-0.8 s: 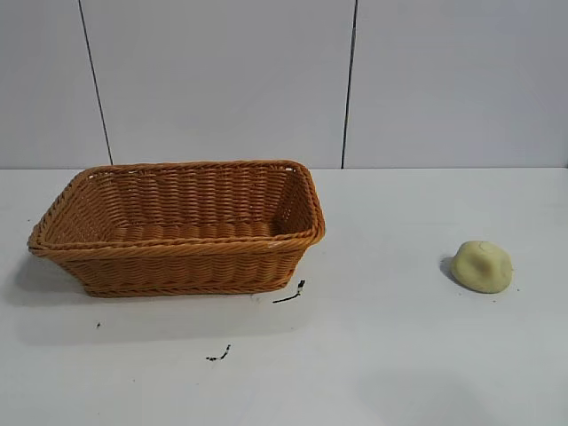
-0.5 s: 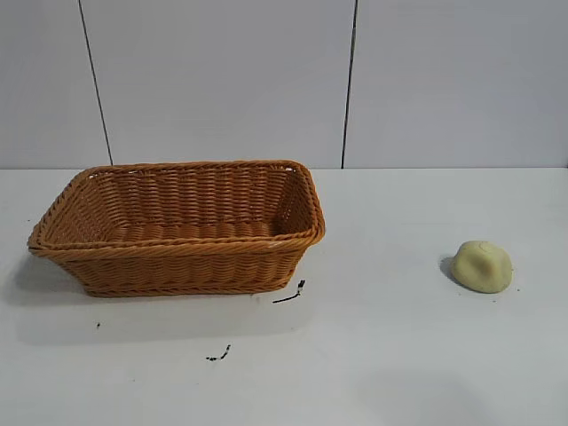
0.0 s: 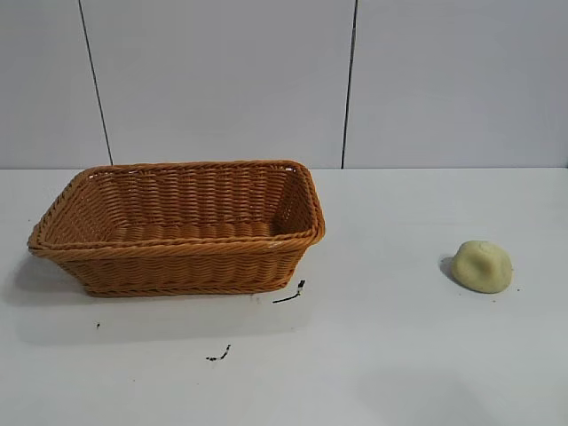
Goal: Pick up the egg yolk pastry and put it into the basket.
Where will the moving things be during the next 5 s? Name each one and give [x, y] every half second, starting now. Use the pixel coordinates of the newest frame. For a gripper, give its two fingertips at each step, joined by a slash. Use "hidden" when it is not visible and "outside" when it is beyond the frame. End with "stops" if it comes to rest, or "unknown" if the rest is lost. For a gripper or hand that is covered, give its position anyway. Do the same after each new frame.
pale yellow egg yolk pastry: [482, 266] [482, 266] [482, 266] [482, 266] [482, 266] [482, 265] [481, 264] [485, 182] [458, 82] [332, 85] [223, 169]
black robot gripper: outside outside outside [470, 165]/[563, 157] [445, 224]/[530, 218] [452, 250]/[515, 240] [465, 266]/[505, 251] [474, 191]/[508, 173] [446, 91]/[482, 71] [322, 94]/[355, 72] [215, 179]/[242, 159]

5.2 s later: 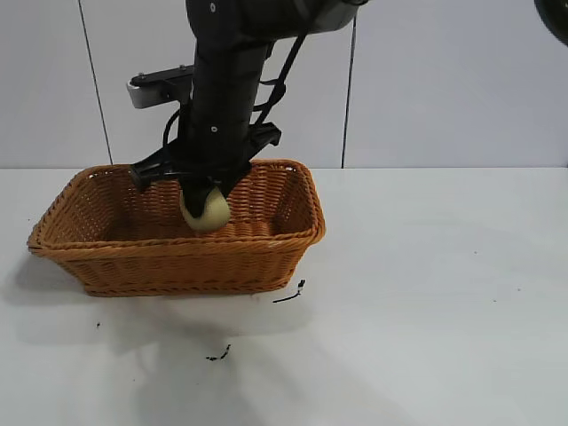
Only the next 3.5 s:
pale yellow egg yolk pastry: [205, 207] [201, 217] [198, 228] stops
black robot gripper: [196, 217]/[223, 199] [258, 162]/[304, 146] [319, 107]/[385, 93] [416, 85]/[489, 79] [468, 49]/[550, 44] outside outside outside

